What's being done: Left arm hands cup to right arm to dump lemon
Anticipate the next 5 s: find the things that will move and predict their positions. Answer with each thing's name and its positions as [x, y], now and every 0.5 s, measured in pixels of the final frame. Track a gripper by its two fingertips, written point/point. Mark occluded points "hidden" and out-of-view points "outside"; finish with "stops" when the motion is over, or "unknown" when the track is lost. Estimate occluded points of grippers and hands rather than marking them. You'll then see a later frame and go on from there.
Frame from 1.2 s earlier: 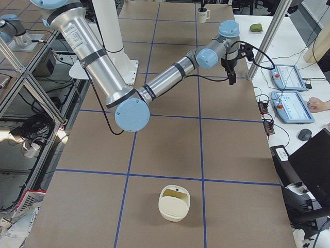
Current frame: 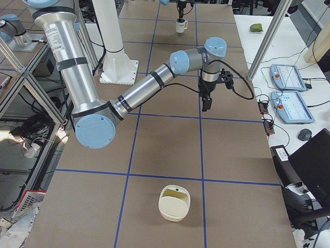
robot's left gripper: [180, 21]/[180, 21] [178, 23]/[178, 24] [181, 16]/[182, 21] [193, 5]/[193, 10] outside outside outside outside stops
robot's right gripper: [201, 97]/[204, 111] [201, 97]/[204, 111] [201, 98]/[204, 112] [200, 102]/[203, 116] [196, 117]/[199, 132] [186, 134]/[187, 151] [185, 137]/[185, 154] [185, 140]/[184, 157] [186, 150]/[185, 167] [187, 155]/[185, 173] [187, 157]/[186, 176]

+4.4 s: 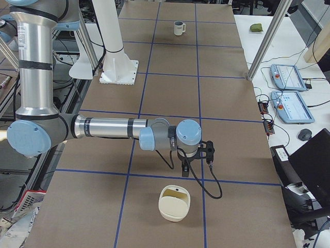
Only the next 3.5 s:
robot's right gripper: [186, 154]/[185, 172] [188, 156]/[186, 175] [185, 158]/[182, 177] stops

